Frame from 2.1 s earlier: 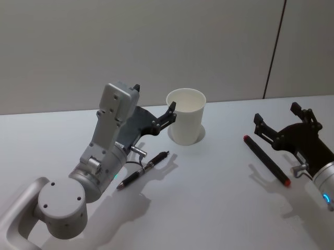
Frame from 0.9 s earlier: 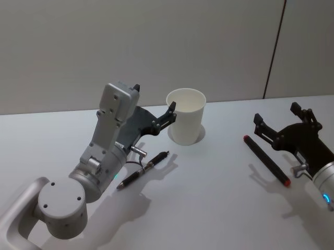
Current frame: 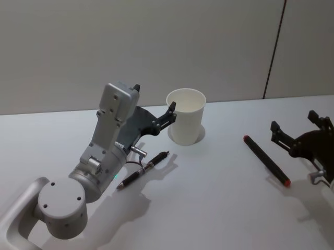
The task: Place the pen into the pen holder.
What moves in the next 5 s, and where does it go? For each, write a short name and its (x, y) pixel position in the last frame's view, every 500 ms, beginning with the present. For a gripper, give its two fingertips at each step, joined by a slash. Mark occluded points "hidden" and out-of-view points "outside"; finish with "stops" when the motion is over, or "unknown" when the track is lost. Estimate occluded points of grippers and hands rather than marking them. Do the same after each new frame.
robot's right gripper: (274, 123)/(310, 113) (276, 129)/(311, 120) (266, 134)/(299, 125) (255, 143)/(287, 133) (250, 152)/(281, 142) (246, 156)/(276, 145) (244, 156)/(274, 146) (247, 155)/(269, 148) (249, 155)/(267, 149) (252, 154)/(267, 149) (258, 153)/(263, 151)

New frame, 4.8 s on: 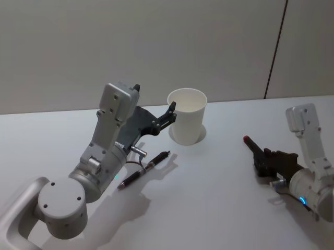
black marker with red ends: (267, 160) (266, 160) (265, 149) (264, 126) (245, 102) (227, 78) (209, 55) (190, 56) (176, 59) (171, 66) (178, 103)
robot's right gripper: (256, 153)/(264, 151) (258, 152)/(263, 151) (258, 141)/(264, 139) (256, 118)/(262, 115) (249, 92)/(255, 89) (226, 62)/(232, 58) (202, 53)/(208, 49) (183, 53)/(189, 49) (171, 57)/(176, 53) (165, 63)/(171, 59) (159, 68)/(171, 58)

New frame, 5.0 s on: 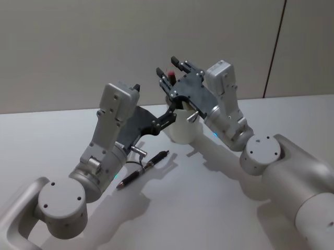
robot's left gripper: (138, 88)/(172, 105) (138, 88)/(172, 105) (138, 88)/(172, 105) (138, 88)/(172, 105) (138, 88)/(172, 105) (138, 88)/(172, 105) (138, 88)/(172, 105) (138, 88)/(172, 105) (138, 88)/(172, 105) (140, 88)/(173, 106) (136, 93)/(168, 111)
robot's right gripper: (159, 68)/(171, 58) (153, 73)/(178, 54) (165, 63)/(193, 44) (190, 60)/(222, 44) (209, 66)/(241, 53) (218, 73)/(251, 60) (239, 91)/(273, 79) (254, 110)/(289, 99) (257, 116)/(293, 104) stops

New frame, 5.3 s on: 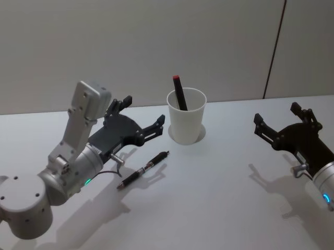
robot's left gripper: (131, 100)/(162, 119) (127, 118)/(156, 138) (126, 142)/(153, 163) (127, 158)/(151, 178) (126, 162)/(151, 180) (125, 163)/(150, 180) (125, 163)/(150, 181) (125, 163)/(150, 180) (125, 163)/(150, 180) (131, 166)/(146, 176) (135, 171)/(139, 173)

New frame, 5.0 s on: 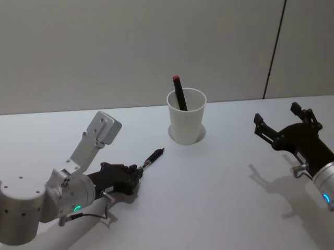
black and silver ballpoint pen: (141, 169) (140, 167) (135, 151) (129, 126) (136, 110) (159, 110) (182, 110) (198, 109) (201, 109) stops
robot's left gripper: (135, 171)/(139, 173) (135, 171)/(139, 173) (130, 155)/(134, 157) (120, 127)/(124, 129) (127, 112)/(132, 115) (158, 116)/(162, 119) (181, 115)/(185, 119) (190, 114)/(194, 117) (193, 113)/(197, 116) stops
robot's right gripper: (257, 116)/(292, 104) (257, 116)/(292, 104) (257, 116)/(292, 104) (257, 116)/(292, 104) (257, 116)/(292, 104) (257, 116)/(292, 104) (257, 116)/(292, 104) (257, 116)/(292, 104) (261, 117)/(295, 109) (264, 122)/(296, 117) (252, 124)/(280, 123)

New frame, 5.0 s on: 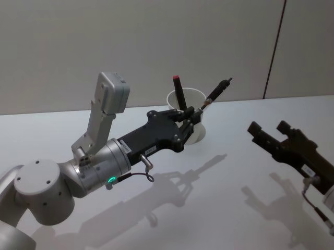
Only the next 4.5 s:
robot's right gripper: (252, 124)/(280, 123) (234, 126)/(259, 126) (229, 116)/(254, 121) (224, 105)/(248, 113) (225, 95)/(248, 105) (229, 87)/(254, 99) (228, 85)/(253, 98) (228, 84)/(252, 97) (226, 84)/(249, 98) (231, 77)/(252, 94)

